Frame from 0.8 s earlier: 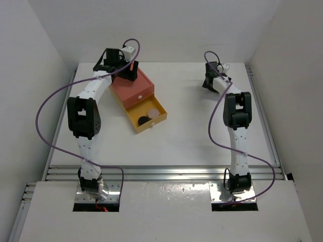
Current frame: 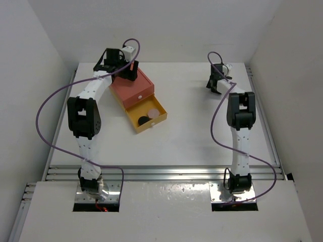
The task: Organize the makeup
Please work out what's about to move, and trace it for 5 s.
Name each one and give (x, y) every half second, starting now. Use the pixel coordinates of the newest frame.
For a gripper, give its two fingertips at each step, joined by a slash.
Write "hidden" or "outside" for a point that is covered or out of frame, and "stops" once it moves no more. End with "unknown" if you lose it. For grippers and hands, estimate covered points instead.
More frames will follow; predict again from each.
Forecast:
yellow drawer: (146, 113) (146, 113) (146, 113) (146, 113) (146, 113) (146, 113) (145, 112) (141, 108) (135, 100) (133, 97) (132, 96)
black square makeup compact: hidden (176, 84) (155, 97) (141, 108) (141, 110) (141, 110) (141, 109) (139, 107) hidden hidden hidden
robot's right gripper: (213, 88)/(223, 91) (184, 85)/(195, 83) (141, 108)/(150, 104) (140, 112)/(149, 107) (138, 112)/(147, 106) (136, 109)/(146, 102) (153, 115)/(153, 115) (152, 122)/(152, 122) (145, 104)/(145, 104) (146, 103)/(147, 103) (160, 109)/(161, 109)

